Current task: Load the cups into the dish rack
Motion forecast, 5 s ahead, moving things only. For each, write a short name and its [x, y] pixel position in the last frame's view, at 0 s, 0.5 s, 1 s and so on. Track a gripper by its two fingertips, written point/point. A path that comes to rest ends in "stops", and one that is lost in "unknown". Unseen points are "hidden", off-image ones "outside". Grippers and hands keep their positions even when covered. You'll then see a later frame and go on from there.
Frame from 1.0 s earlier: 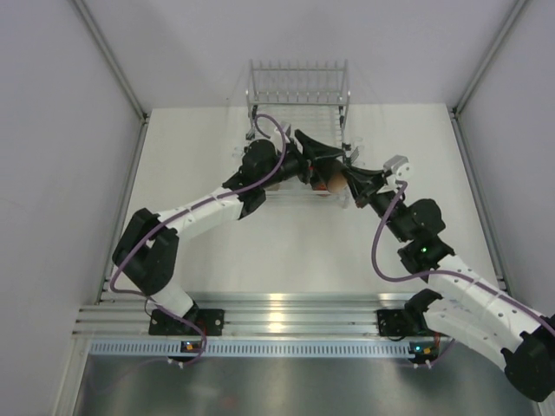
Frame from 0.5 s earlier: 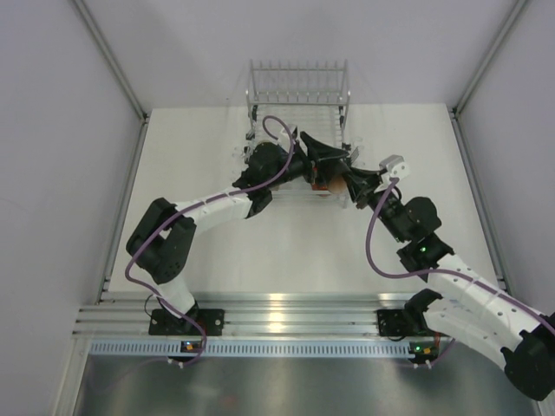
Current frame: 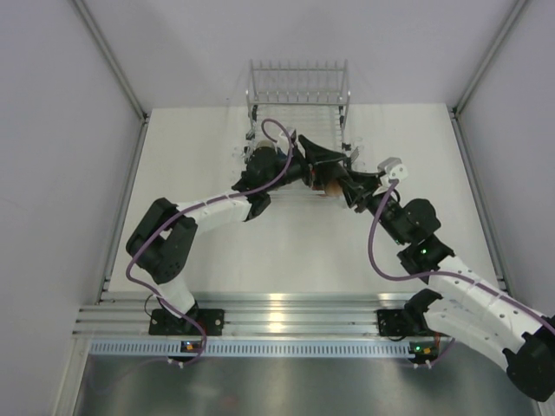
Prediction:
dark mug with tan interior: [330, 180] [330, 164] [313, 157] [298, 172] [293, 180] [293, 179] [296, 179] [297, 184] stops
robot's left gripper: [344, 170]/[345, 155] [339, 154]/[339, 139] [312, 147]/[322, 139] [295, 158]/[310, 157] [289, 164]/[305, 166] [289, 160]/[305, 163] [292, 161]/[308, 167] [292, 167]/[310, 173] [284, 166]/[311, 173] [272, 145]/[303, 150] [193, 158]/[224, 150]
robot's right gripper: [338, 176]/[346, 171] [358, 184]/[368, 179] [370, 189]/[382, 185] [366, 193]/[377, 188] [367, 193]/[378, 188] [367, 193]/[379, 188] [366, 193]/[378, 188] [363, 195]/[375, 190] [362, 195]/[374, 190] [361, 195]/[375, 189] [353, 183]/[374, 179]

